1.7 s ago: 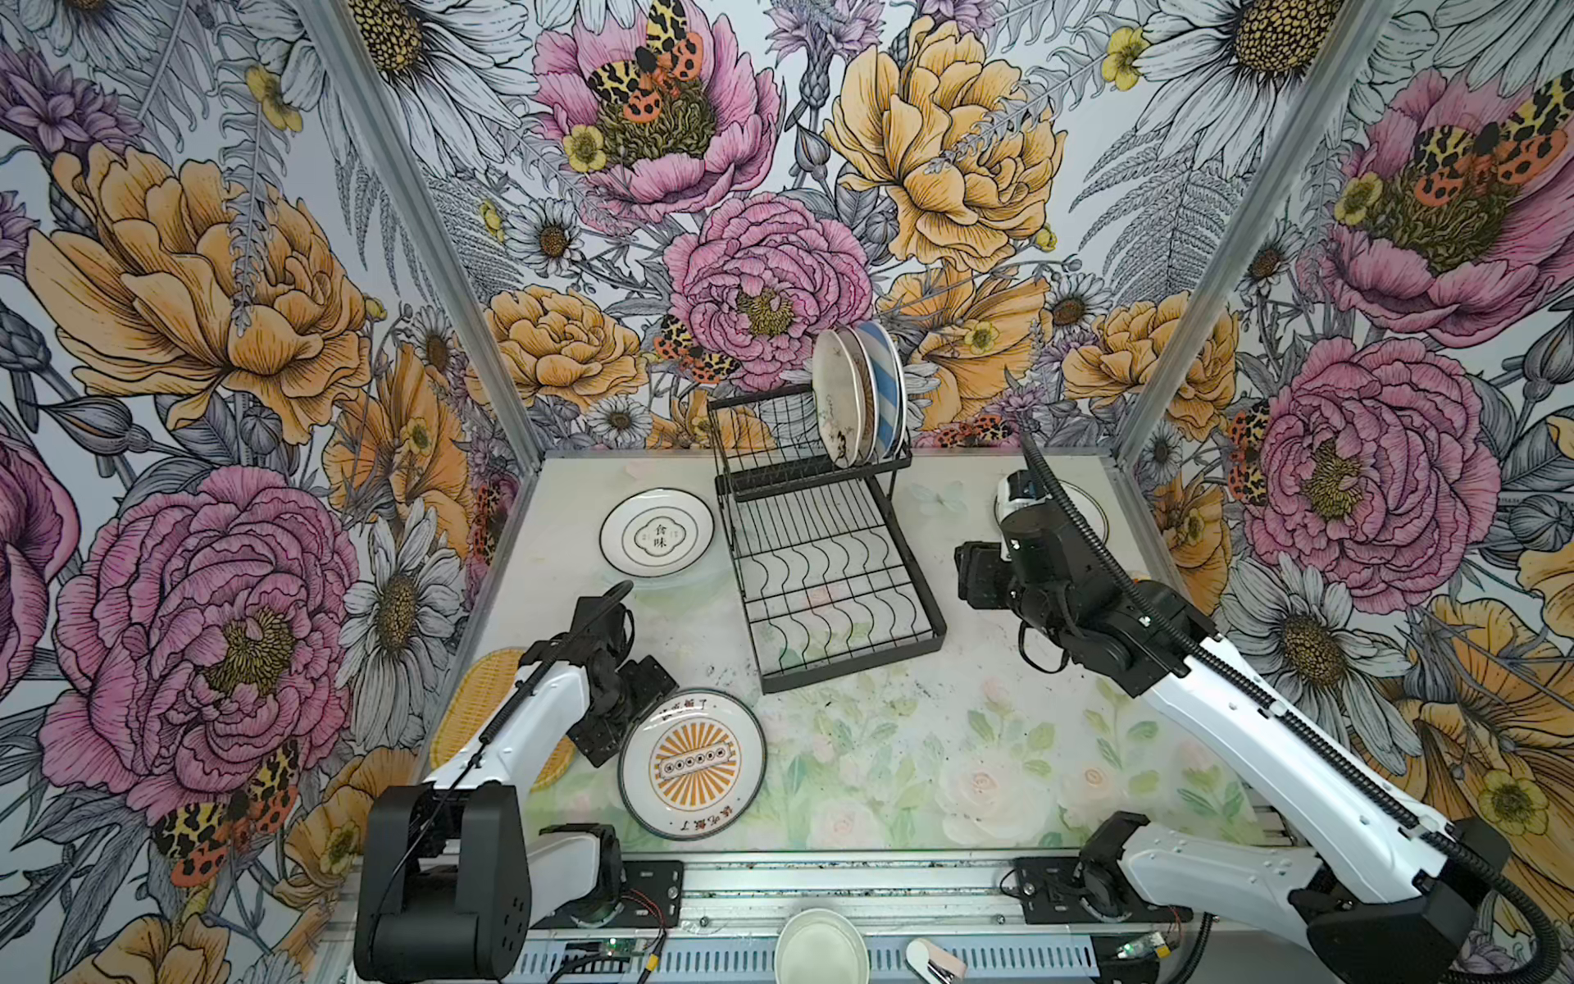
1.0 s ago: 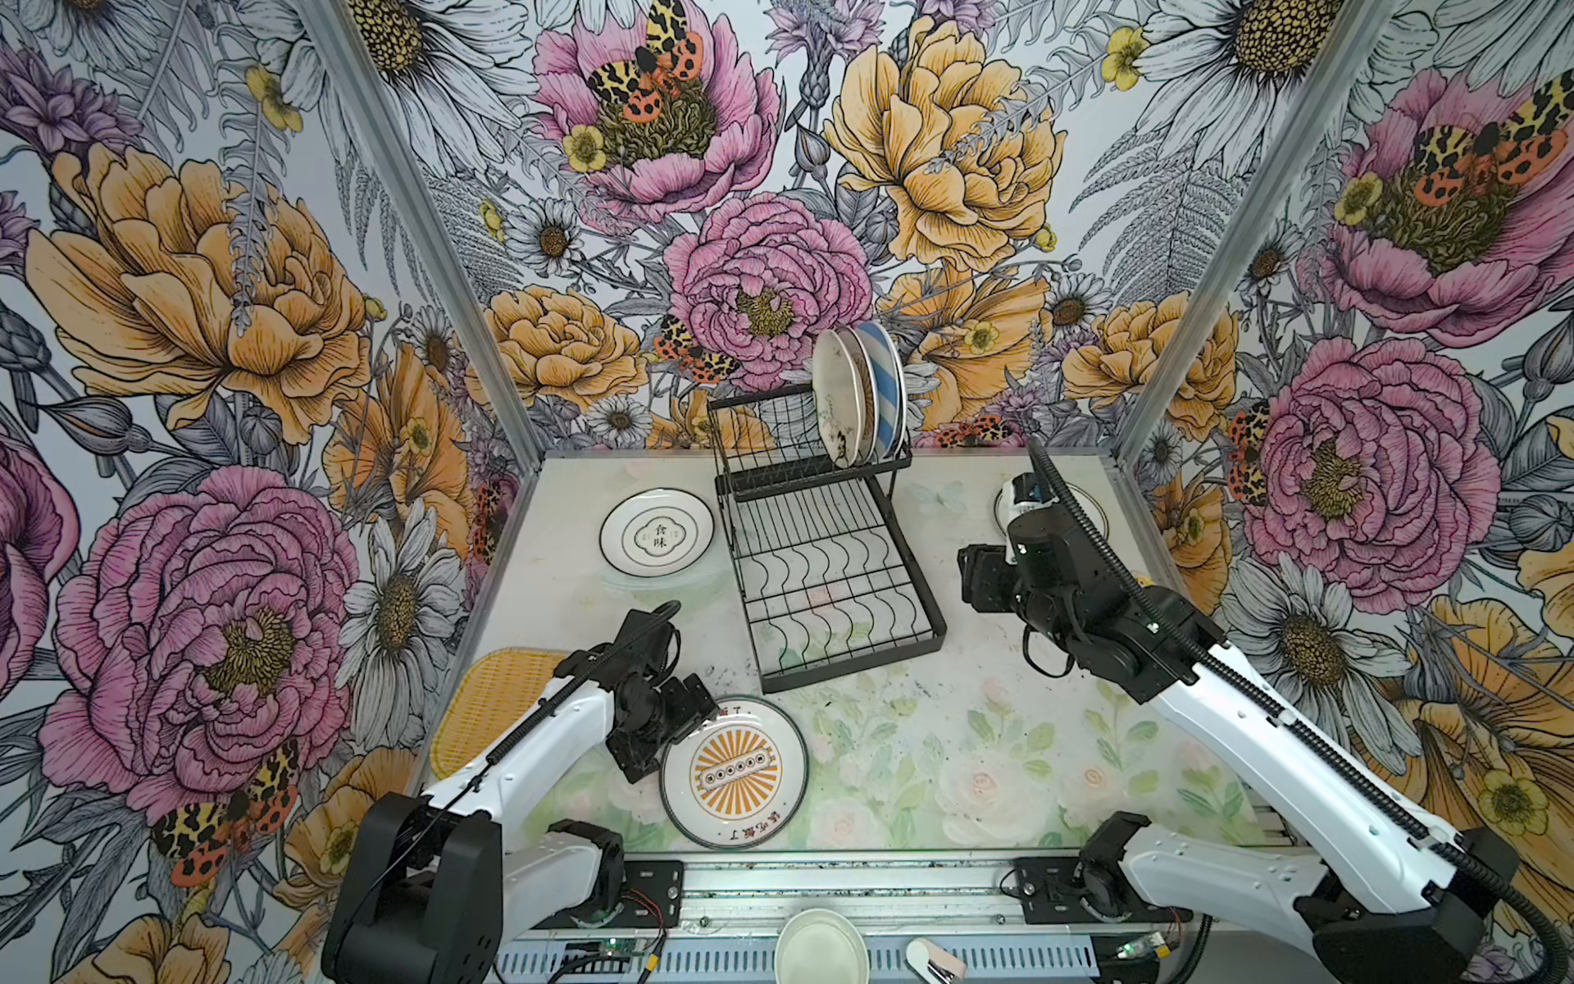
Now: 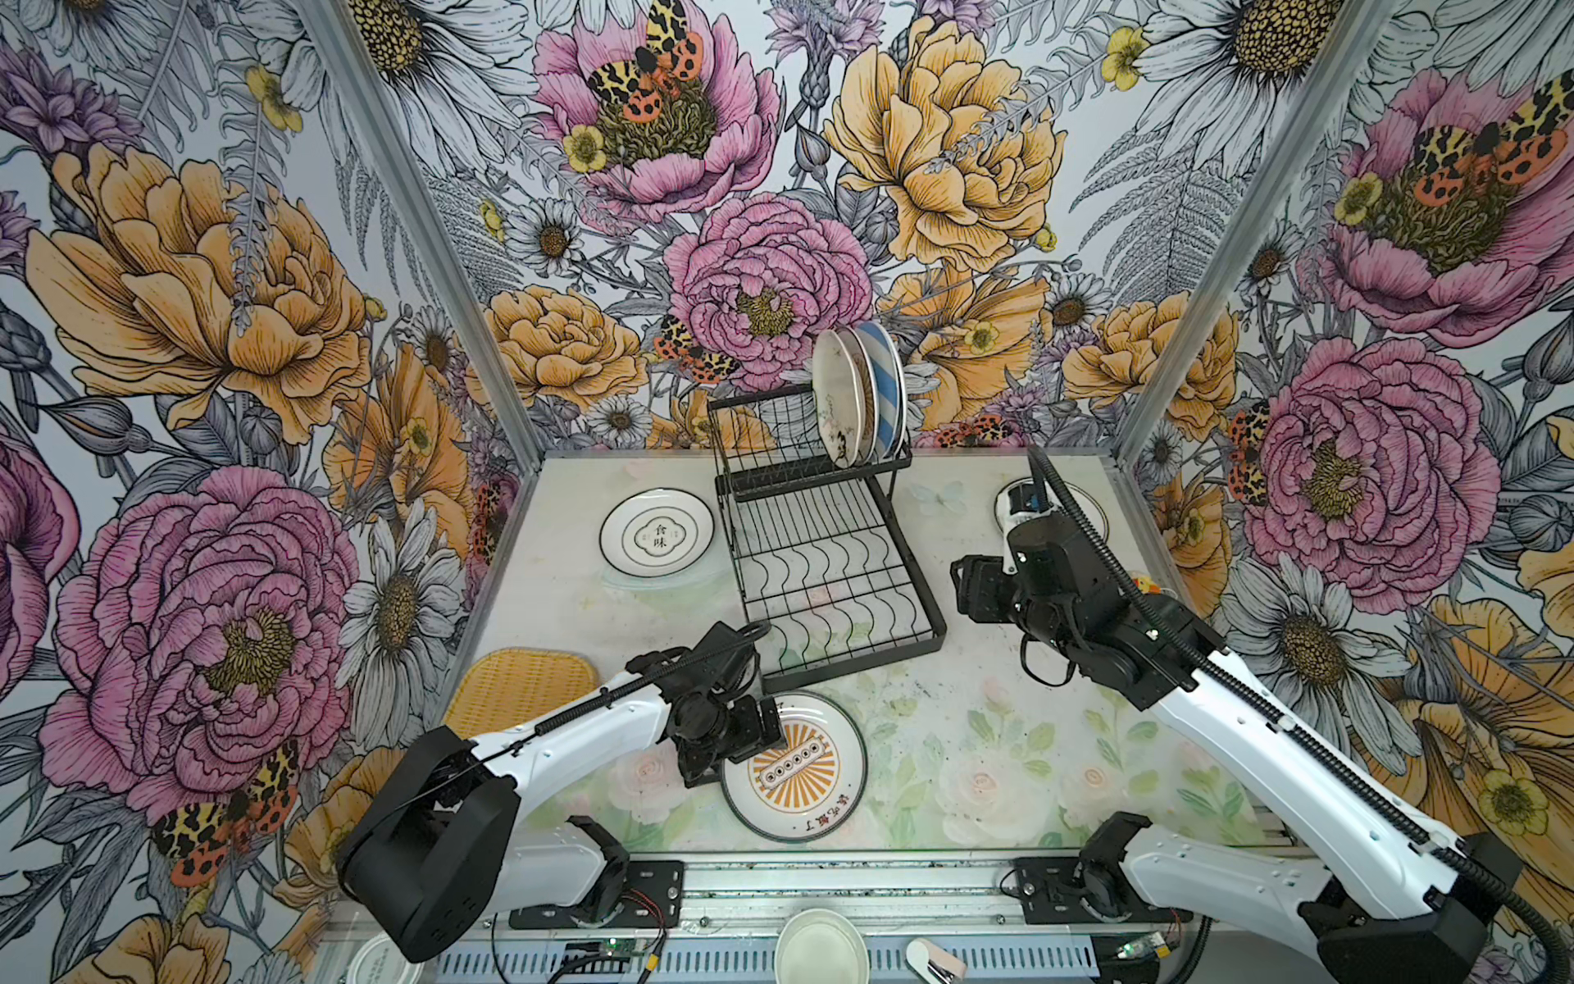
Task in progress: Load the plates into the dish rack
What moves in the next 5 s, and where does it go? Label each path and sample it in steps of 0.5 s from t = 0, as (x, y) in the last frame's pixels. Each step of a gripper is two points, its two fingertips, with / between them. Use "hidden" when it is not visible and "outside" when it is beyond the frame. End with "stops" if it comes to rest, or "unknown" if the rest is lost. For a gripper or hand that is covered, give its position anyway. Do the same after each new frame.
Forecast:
white plate with orange sunburst: (794, 765) (808, 764) (821, 763) (834, 763) (841, 765) (846, 770) (851, 726) (861, 691) (861, 689) (870, 625) (881, 545)
robot's left gripper: (726, 775)/(785, 746) (745, 769)/(806, 751) (755, 762)/(800, 751) (771, 762)/(796, 756) (791, 764)/(794, 763) (787, 765)/(790, 764) (785, 722)/(788, 721) (794, 693)/(796, 692) (797, 691)/(799, 690) (763, 689)/(795, 673) (709, 678)/(757, 656)
robot's right gripper: (954, 566)/(998, 568) (934, 607)/(975, 609) (940, 674)/(980, 683) (939, 675)/(977, 685) (940, 673)/(977, 685) (943, 675)/(981, 688) (927, 666)/(958, 677) (892, 668)/(909, 675) (885, 678)/(888, 680) (883, 662)/(886, 664) (913, 571)/(919, 571)

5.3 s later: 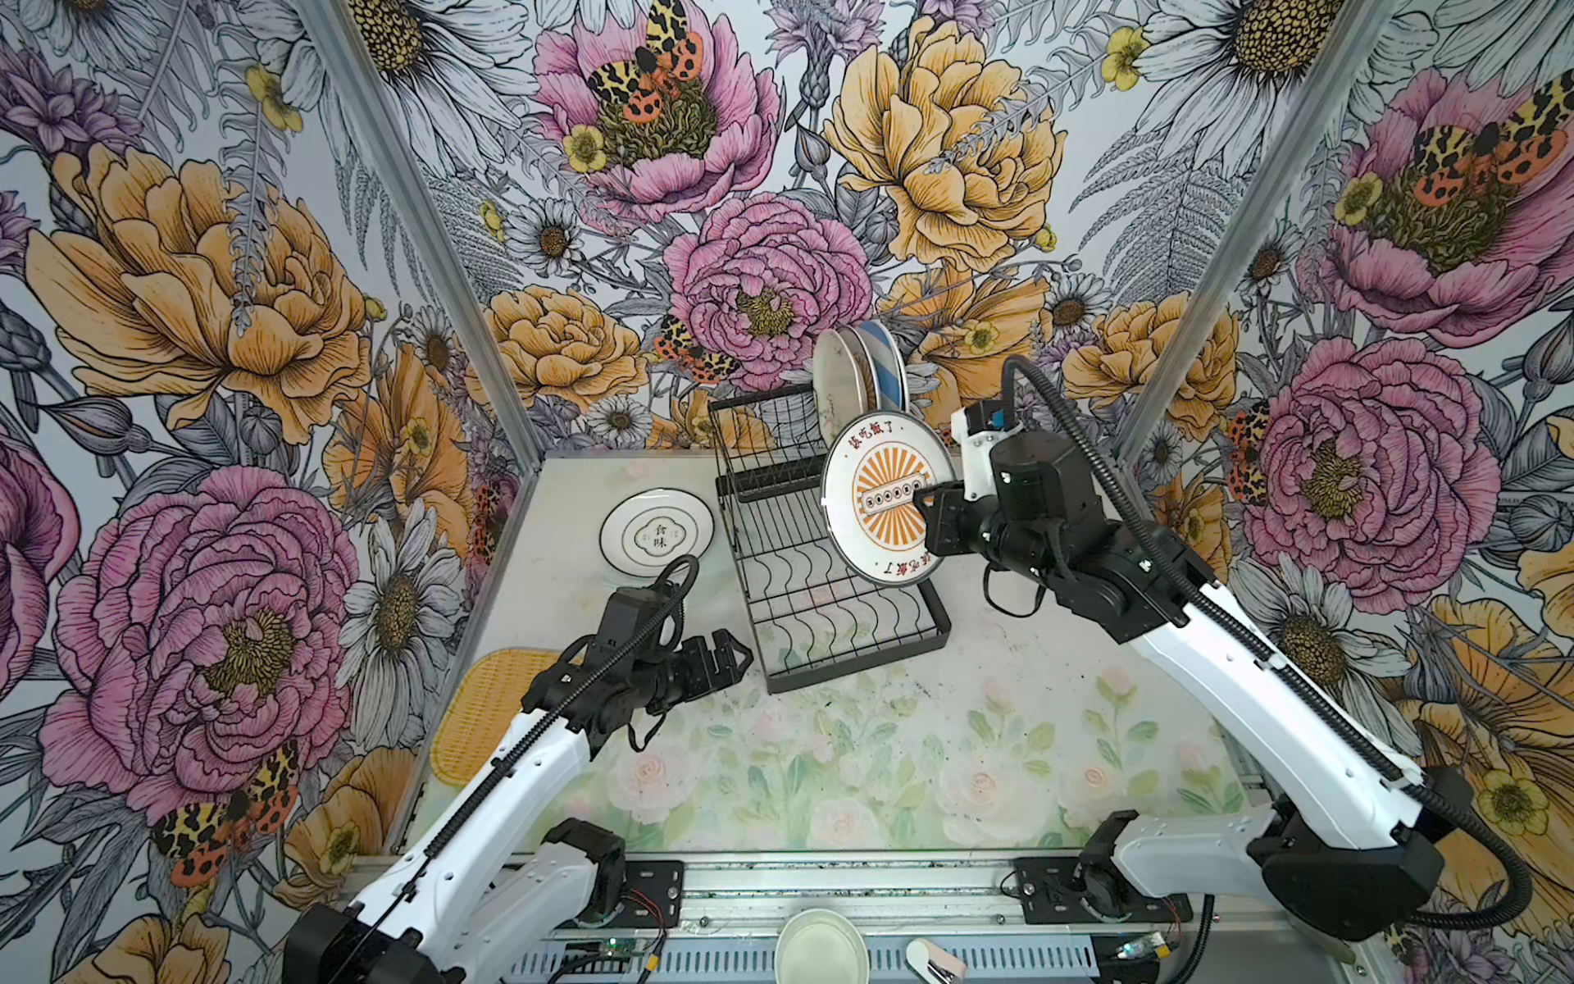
white plate with orange sunburst: (888, 497) (867, 457) (846, 416) (828, 386) (824, 396) stops
robot's right gripper: (916, 496)/(923, 495) (875, 392)/(883, 391) (834, 371)/(842, 369) (842, 371)/(849, 369) (837, 385)/(843, 383) (838, 389)/(845, 387) (832, 399)/(847, 395) (832, 397)/(864, 388) (886, 457)/(934, 448) (980, 535)/(1026, 544) (1038, 552)/(1069, 585)

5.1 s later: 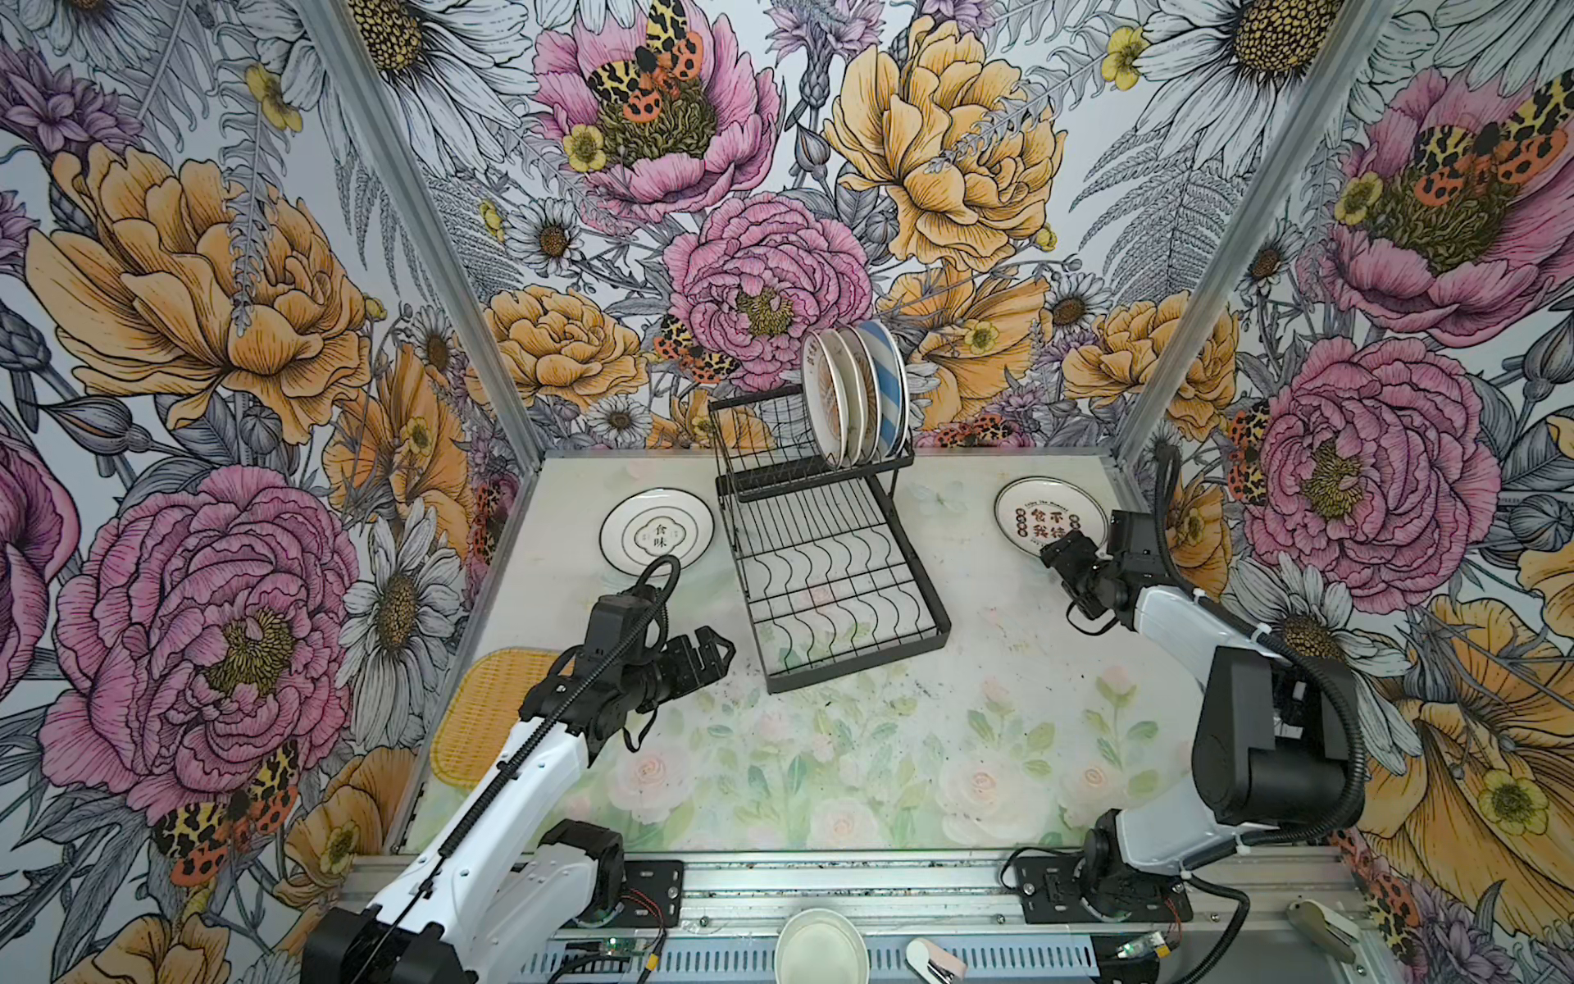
white plate with red characters: (1050, 517) (1050, 517) (1050, 517) (1050, 517) (1048, 514) (1048, 514) (1043, 522) (1032, 527) (993, 542) (903, 586) (834, 600)
robot's left gripper: (681, 674)/(733, 649) (682, 674)/(733, 649) (682, 675)/(733, 650) (682, 675)/(733, 650) (682, 675)/(733, 650) (682, 676)/(733, 650) (683, 675)/(734, 649) (692, 672)/(742, 649) (716, 667)/(764, 650) (742, 648)/(779, 636) (757, 638)/(780, 629)
robot's right gripper: (1044, 549)/(1070, 584) (1053, 547)/(1064, 583) (1054, 539)/(1059, 566) (1056, 545)/(1057, 558) (1058, 550)/(1058, 552) (1057, 550)/(1057, 552) (1055, 559)/(1055, 561) (1053, 566)/(1053, 568) (1022, 583)/(1022, 585) (944, 618)/(946, 619) (885, 618)/(886, 619)

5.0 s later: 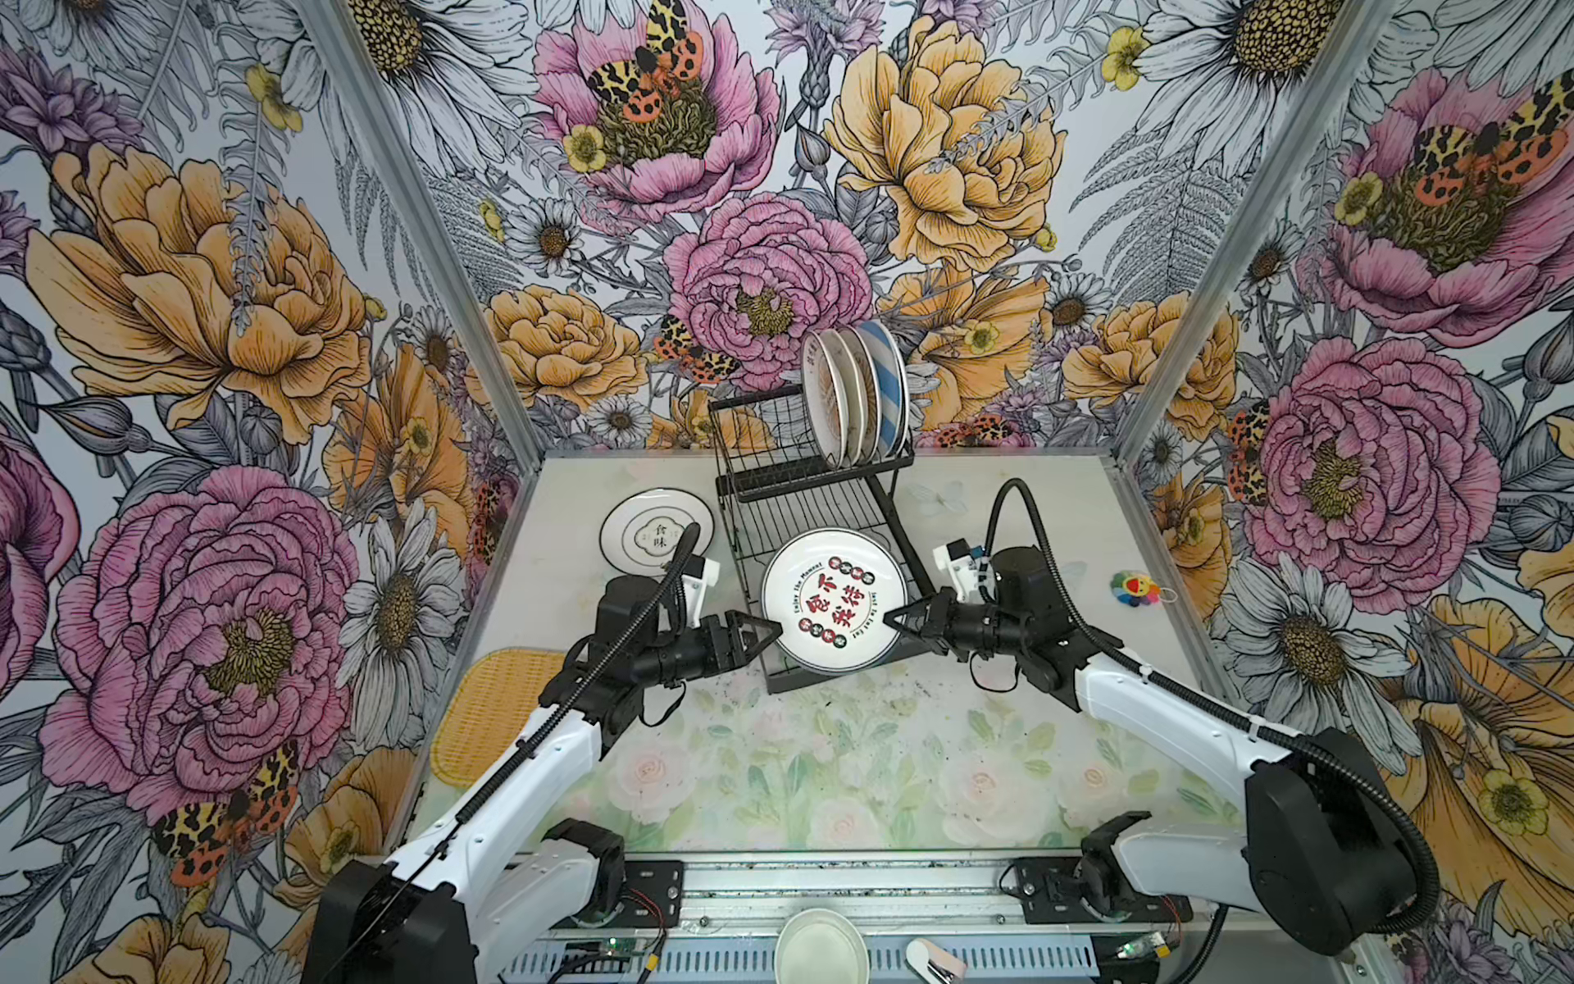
white plate with red characters: (834, 600) (809, 615) (804, 615) (814, 621) (817, 614) (833, 567) (845, 507) (825, 435) (805, 399) (797, 385) (800, 384)
robot's left gripper: (757, 638)/(780, 629) (760, 630)/(769, 626) (760, 629)/(762, 628) (771, 632)/(772, 631) (767, 633)/(773, 629) (729, 633)/(764, 618) (698, 633)/(745, 616) stops
robot's right gripper: (885, 618)/(886, 619) (863, 628)/(864, 629) (856, 629)/(859, 630) (842, 623)/(845, 625) (840, 617)/(841, 618) (860, 571)/(863, 571) (873, 505)/(879, 504) (856, 438)/(863, 437) (829, 404)/(836, 403) (821, 390)/(828, 389) (826, 387)/(833, 386)

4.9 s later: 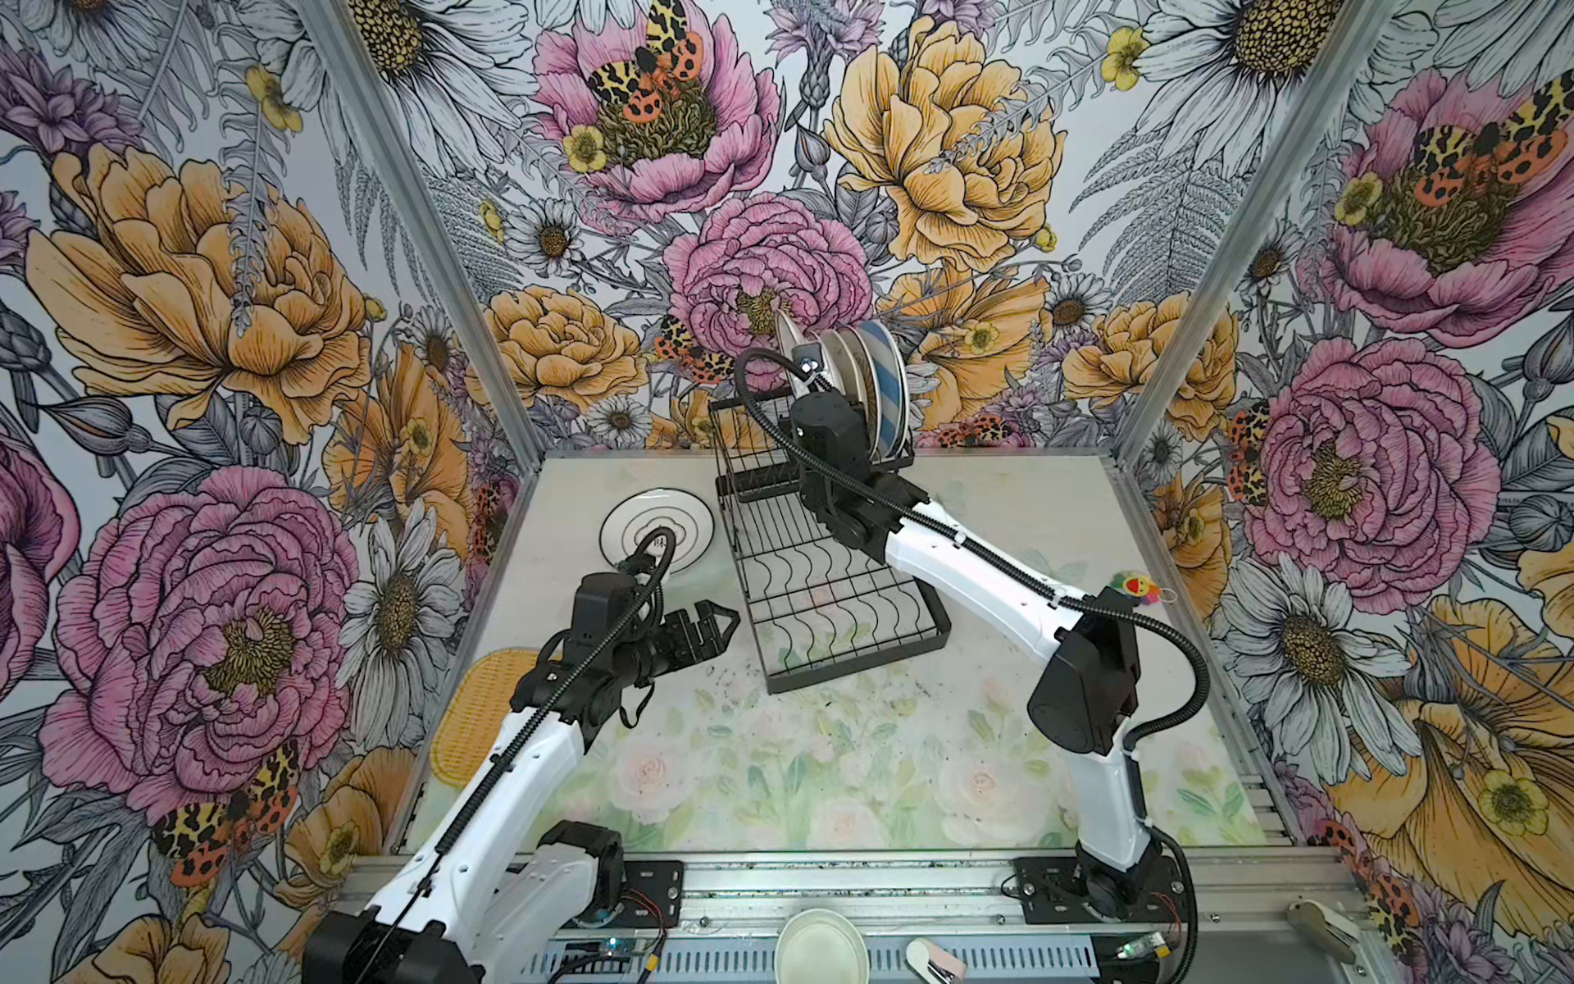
robot's left gripper: (687, 636)/(737, 617) (687, 636)/(737, 618) (687, 636)/(736, 618) (687, 636)/(736, 618) (687, 635)/(735, 616) (682, 635)/(732, 616) (585, 651)/(641, 612) (497, 669)/(541, 629) (462, 675)/(496, 637) stops
robot's right gripper: (825, 386)/(832, 385) (828, 394)/(834, 393) (824, 406)/(831, 405) (819, 409)/(832, 407) (825, 392)/(845, 390) (837, 396)/(868, 392) (864, 455)/(907, 451) (875, 507)/(919, 503) (880, 504)/(923, 501) (891, 511)/(934, 509) (898, 514)/(942, 513)

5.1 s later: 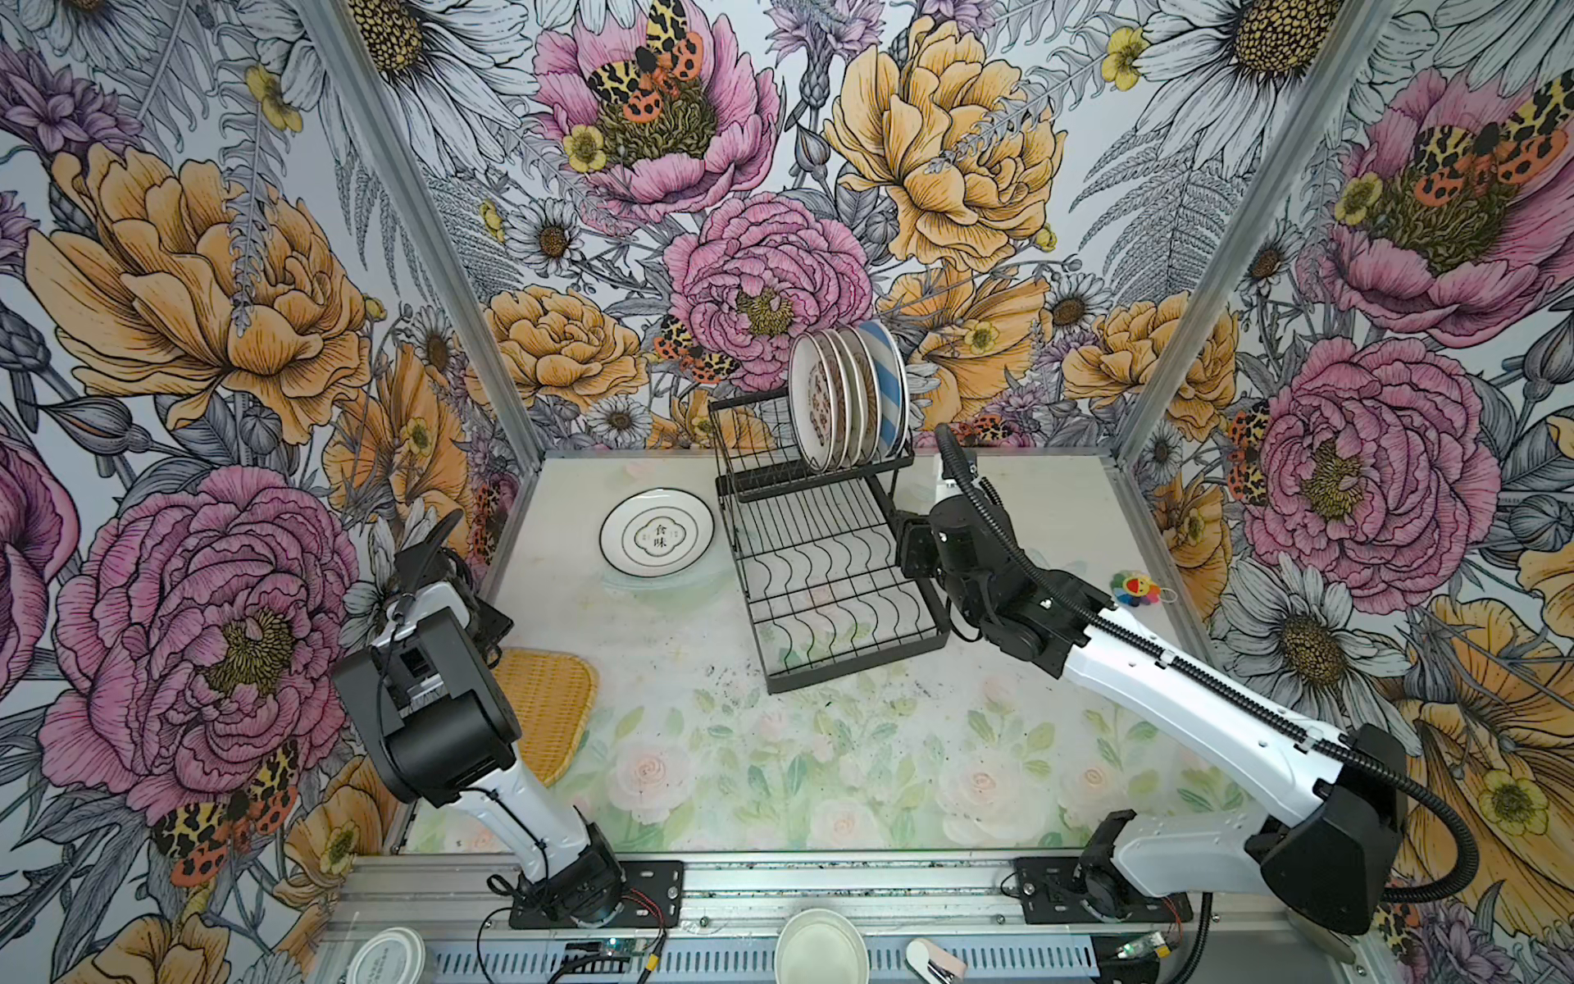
yellow woven square plate: (514, 716) (521, 723) (529, 738) (529, 738) (529, 738) (529, 738) (539, 733) (578, 709) (595, 686) (598, 692) (606, 706)
robot's left gripper: (464, 668)/(494, 635) (484, 665)/(512, 632) (495, 670)/(530, 626) (454, 741)/(479, 673) (446, 775)/(467, 703) (441, 803)/(461, 730) (456, 792)/(478, 720) (502, 734)/(538, 673) (518, 681)/(561, 631) (547, 620)/(584, 592) (584, 631)/(620, 608)
robot's right gripper: (901, 514)/(944, 513) (904, 516)/(948, 515) (905, 515)/(949, 515) (908, 519)/(952, 519) (909, 521)/(954, 521) (916, 518)/(960, 519) (927, 522)/(972, 523) (929, 521)/(974, 522) (936, 523)/(982, 524) stops

